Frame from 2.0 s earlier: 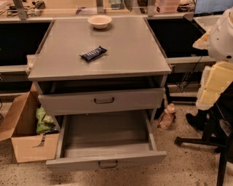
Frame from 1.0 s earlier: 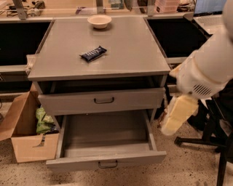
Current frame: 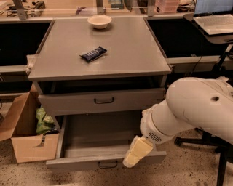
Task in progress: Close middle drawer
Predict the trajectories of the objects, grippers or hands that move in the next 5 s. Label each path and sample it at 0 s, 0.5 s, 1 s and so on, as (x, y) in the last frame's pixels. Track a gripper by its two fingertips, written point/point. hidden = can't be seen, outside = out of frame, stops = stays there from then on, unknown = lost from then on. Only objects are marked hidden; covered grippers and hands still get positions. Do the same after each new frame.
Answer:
robot gripper with yellow fingers: (127, 165)/(143, 113) (124, 174)/(140, 126) (123, 178)/(135, 145) (126, 176)/(131, 161) (132, 173)/(130, 169) (132, 173)/(130, 169) (131, 172)/(130, 169) (133, 168)/(132, 164) (134, 163)/(133, 160) (134, 160)/(133, 157) (133, 158)/(132, 155)

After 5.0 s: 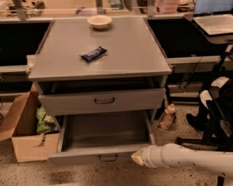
grey drawer with black handle: (106, 137) (106, 136) (106, 135) (106, 134) (106, 133) (106, 132) (106, 131) (106, 131) (106, 130) (106, 129) (106, 128)
robot gripper with yellow fingers: (133, 158)/(132, 155) (132, 157)/(132, 154) (131, 155)/(131, 152) (132, 154)/(131, 151) (131, 151)/(131, 148) (130, 149)/(130, 146) (130, 147)/(129, 144) (129, 145)/(129, 142) (129, 143)/(129, 140) (129, 141)/(129, 138) (130, 139)/(129, 136)

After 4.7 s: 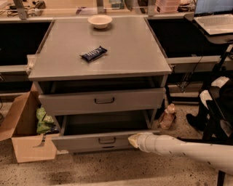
grey drawer with black handle: (106, 129) (106, 127) (106, 126) (106, 125) (105, 124) stops
robot gripper with yellow fingers: (130, 141)/(129, 138) (130, 138)/(129, 135) (130, 136)/(129, 133) (130, 134)/(129, 131) (130, 132)/(129, 130) (129, 131)/(129, 128) stops

